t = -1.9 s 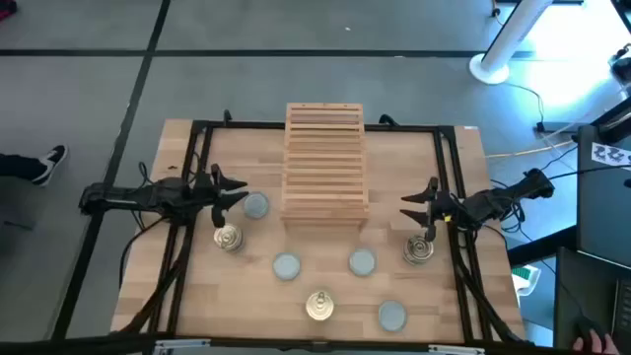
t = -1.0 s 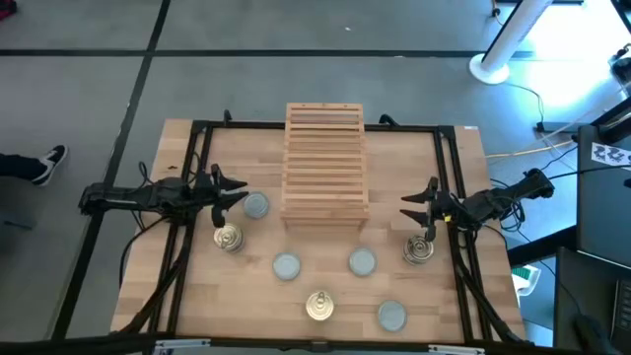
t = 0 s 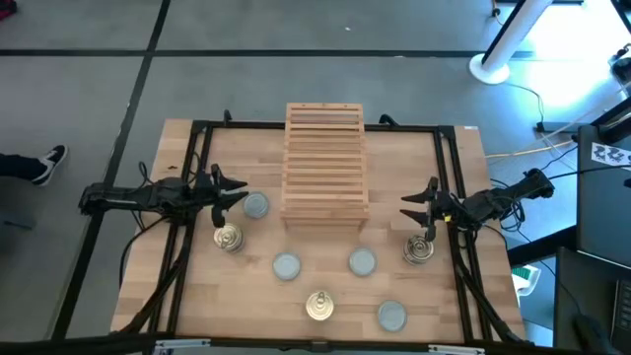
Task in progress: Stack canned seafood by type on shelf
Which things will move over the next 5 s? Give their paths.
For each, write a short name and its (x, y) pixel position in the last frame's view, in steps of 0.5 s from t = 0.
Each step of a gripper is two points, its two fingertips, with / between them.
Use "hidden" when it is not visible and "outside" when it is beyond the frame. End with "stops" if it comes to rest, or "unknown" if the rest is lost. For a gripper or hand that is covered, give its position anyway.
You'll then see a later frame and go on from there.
robot's left gripper: (248, 186)/(249, 194) (246, 182)/(247, 190) (251, 199)/(249, 208) (273, 247)/(269, 258) (284, 281)/(280, 291) (284, 284)/(281, 293) (283, 281)/(280, 290) (284, 276)/(281, 285) (285, 273)/(283, 281) (284, 274)/(284, 275) (288, 276)/(288, 276)
robot's right gripper: (399, 211)/(401, 199) (399, 210)/(401, 199) (402, 206)/(403, 195) (404, 205)/(404, 194) (394, 216)/(394, 203) (356, 240)/(355, 225) (325, 260)/(322, 248) (320, 273)/(316, 261) stops

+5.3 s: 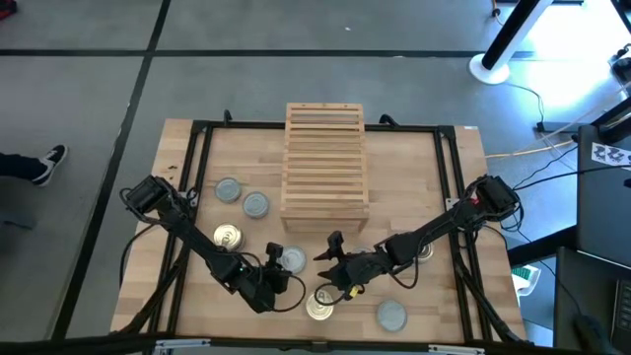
grey-lidded can: (292, 259) (293, 258) (297, 259) (302, 259) (304, 262) (306, 265) (298, 262) (289, 255) (293, 235) (294, 204) (300, 166)
robot's left gripper: (291, 274)/(291, 274) (293, 272)/(293, 272) (298, 272)/(298, 272) (305, 270)/(305, 270) (308, 272)/(308, 272) (308, 270)/(308, 277) (292, 266)/(292, 277) (270, 254)/(270, 264) stops
robot's right gripper: (317, 273)/(313, 258) (318, 279)/(310, 263) (316, 273)/(308, 260) (313, 267)/(307, 254) (312, 267)/(308, 258) (309, 270)/(305, 263) (298, 272)/(294, 264) (293, 259)/(290, 250) (296, 241)/(293, 234) (298, 204)/(295, 196) (303, 167)/(300, 158)

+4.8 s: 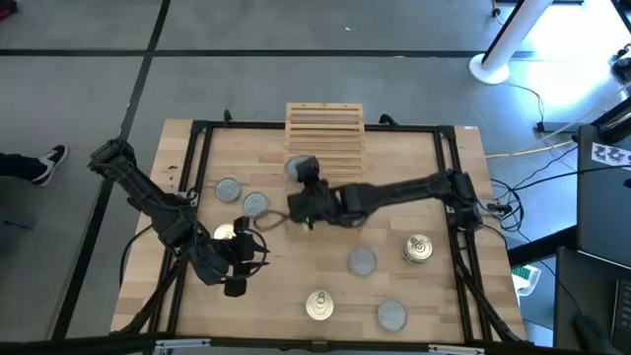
grey-lidded can: (300, 171) (301, 158) (299, 161) (301, 162) (302, 164) (303, 166) stops
robot's left gripper: (270, 254)/(269, 264) (270, 254)/(269, 264) (270, 254)/(269, 264) (270, 254)/(269, 264) (270, 254)/(269, 264) (270, 254)/(269, 264) (270, 254)/(269, 264) (270, 254)/(269, 264) (270, 254)/(269, 264) (287, 270)/(285, 281) (303, 307)/(299, 317)
robot's right gripper: (303, 172)/(300, 164) (304, 160)/(301, 151) (301, 169)/(298, 157) (307, 174)/(303, 158) (309, 180)/(304, 165) (310, 180)/(304, 164) (316, 180)/(311, 164) (325, 190)/(319, 174) (343, 218)/(338, 199) (356, 251)/(352, 232) (353, 294)/(349, 275)

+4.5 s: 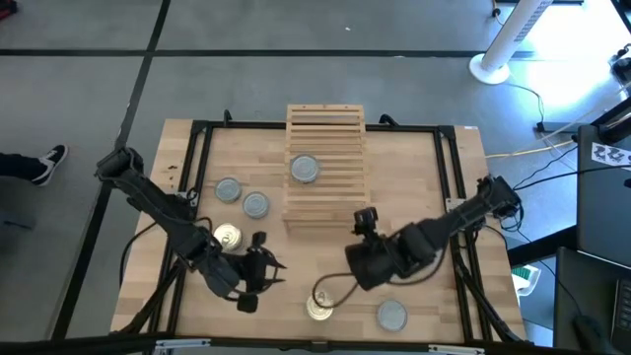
gold pull-tab can: (319, 305) (319, 305) (319, 305) (319, 305) (319, 305) (319, 305) (317, 299) (317, 288) (320, 281) (323, 277) (326, 274)
robot's left gripper: (287, 270)/(285, 281) (303, 307)/(299, 317) (308, 318)/(303, 327) (308, 316)/(304, 324) (310, 312)/(306, 320) (310, 311)/(307, 315) (308, 310)/(307, 311) (313, 303)/(313, 303) (319, 295)/(319, 295) (324, 293)/(324, 293) (326, 289)/(326, 289)
robot's right gripper: (356, 251)/(352, 232) (353, 294)/(349, 275) (350, 308)/(345, 289) (345, 312)/(337, 295) (344, 309)/(337, 293) (342, 308)/(335, 293) (341, 308)/(334, 292) (335, 306)/(328, 292) (334, 303)/(327, 289) (331, 295)/(326, 282) (331, 294)/(326, 281)

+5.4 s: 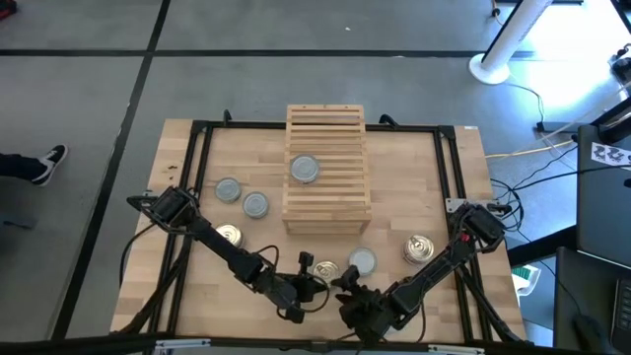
gold pull-tab can: (326, 274) (328, 272) (330, 273) (330, 273) (328, 274) (326, 273) (339, 236) (347, 180) (343, 171) (338, 163) (338, 164)
robot's left gripper: (327, 288)/(327, 288) (328, 286)/(328, 286) (330, 285)/(330, 285) (331, 285)/(331, 285) (331, 283)/(330, 290) (315, 269)/(313, 282) (300, 257)/(298, 269) stops
robot's right gripper: (335, 293)/(331, 280) (337, 290)/(333, 277) (336, 286)/(333, 273) (334, 279)/(331, 267) (331, 281)/(329, 272) (331, 278)/(329, 268) (346, 238)/(347, 228) (352, 181)/(352, 170) (345, 169)/(344, 157) stops

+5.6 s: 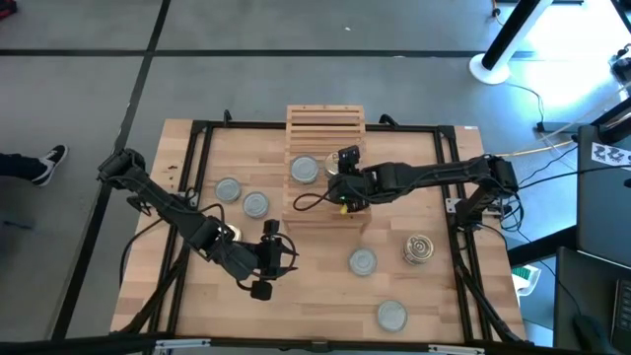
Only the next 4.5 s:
robot's left gripper: (299, 256)/(297, 268) (299, 256)/(297, 268) (299, 257)/(298, 268) (299, 257)/(298, 268) (313, 264)/(311, 276) (342, 269)/(340, 281) (352, 275)/(349, 286) (356, 268)/(354, 277) stops
robot's right gripper: (344, 182)/(340, 164) (347, 182)/(344, 163) (352, 185)/(348, 166) (350, 197)/(347, 177) (371, 235)/(370, 213) (384, 253)/(385, 232) (377, 261)/(379, 241) (374, 267)/(377, 247) stops

